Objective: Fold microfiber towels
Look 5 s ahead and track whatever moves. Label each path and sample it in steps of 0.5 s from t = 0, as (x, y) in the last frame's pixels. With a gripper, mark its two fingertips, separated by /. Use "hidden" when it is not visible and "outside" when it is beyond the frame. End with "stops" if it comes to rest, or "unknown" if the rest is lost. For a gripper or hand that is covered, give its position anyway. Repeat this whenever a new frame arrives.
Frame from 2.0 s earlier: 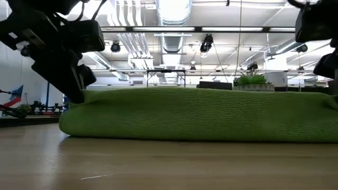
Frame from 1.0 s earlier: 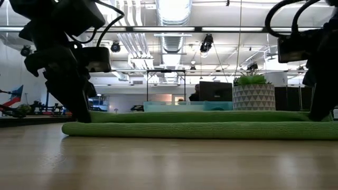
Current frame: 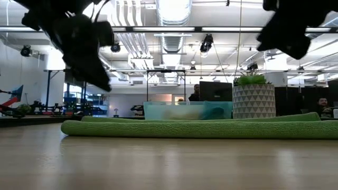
green microfiber towel: (202, 127) (202, 127) (197, 127) (191, 127) (190, 127) (190, 127) (190, 127) (189, 127) (188, 127) stops
robot's left gripper: (107, 93)/(106, 86) (109, 94)/(109, 87) (98, 132)/(97, 131) (97, 102)/(97, 102) (109, 54)/(109, 53) (92, 75)/(92, 74) (96, 67)/(96, 67) stops
robot's right gripper: (258, 44)/(258, 51) (210, 49)/(212, 61) (232, 113)/(235, 115) (218, 80)/(219, 84) (173, 69)/(181, 82) (177, 92)/(182, 105) (189, 129)/(192, 132) (183, 121)/(187, 124) (187, 125)/(190, 127) (192, 146)/(194, 143) (192, 147)/(194, 143)

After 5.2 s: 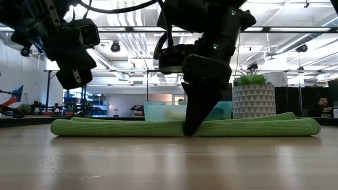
green microfiber towel: (186, 127) (185, 127) (154, 98) (131, 52) hidden hidden hidden hidden hidden hidden hidden
robot's left gripper: (94, 66)/(94, 66) (94, 67)/(94, 67) (101, 53)/(101, 53) outside outside outside outside outside outside outside outside
robot's right gripper: (193, 146)/(194, 144) (188, 130)/(188, 130) (156, 77)/(156, 77) (135, 4)/(135, 4) outside outside outside outside outside outside outside

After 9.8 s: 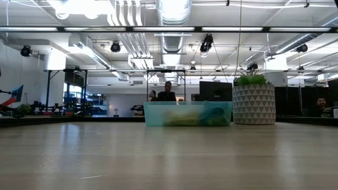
green microfiber towel: hidden hidden hidden hidden hidden hidden hidden hidden hidden (179, 64) (177, 84)
robot's left gripper: outside outside outside outside outside outside outside outside outside (182, 50)/(182, 50) (189, 85)/(189, 85)

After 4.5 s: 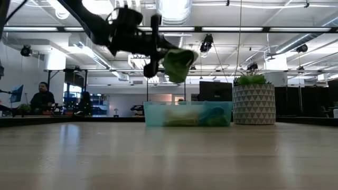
green microfiber towel: (179, 64) (177, 84) (175, 104) (166, 109) (156, 110) (153, 110) (153, 110) (153, 110) (152, 109) stops
translucent teal plastic bin: (188, 113) (182, 113) (175, 113) (168, 113) stops
robot's left gripper: (182, 50)/(182, 50) (189, 85)/(189, 85) (180, 102)/(180, 102) (169, 102)/(170, 101) (152, 109)/(158, 106) (138, 107)/(152, 102) (147, 99)/(151, 97) (154, 94)/(154, 94) (149, 104)/(149, 104) (151, 97)/(151, 97) (141, 104)/(141, 104)

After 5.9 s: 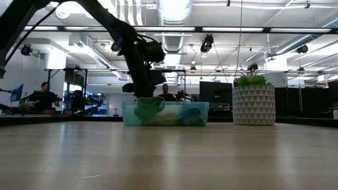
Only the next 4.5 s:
robot's left gripper: (151, 108)/(151, 108) (154, 107)/(154, 107) (153, 97)/(153, 97) (145, 84)/(145, 84) (128, 48)/(128, 48) (123, 107)/(123, 107) (130, 106)/(130, 106) (137, 86)/(137, 86) outside outside

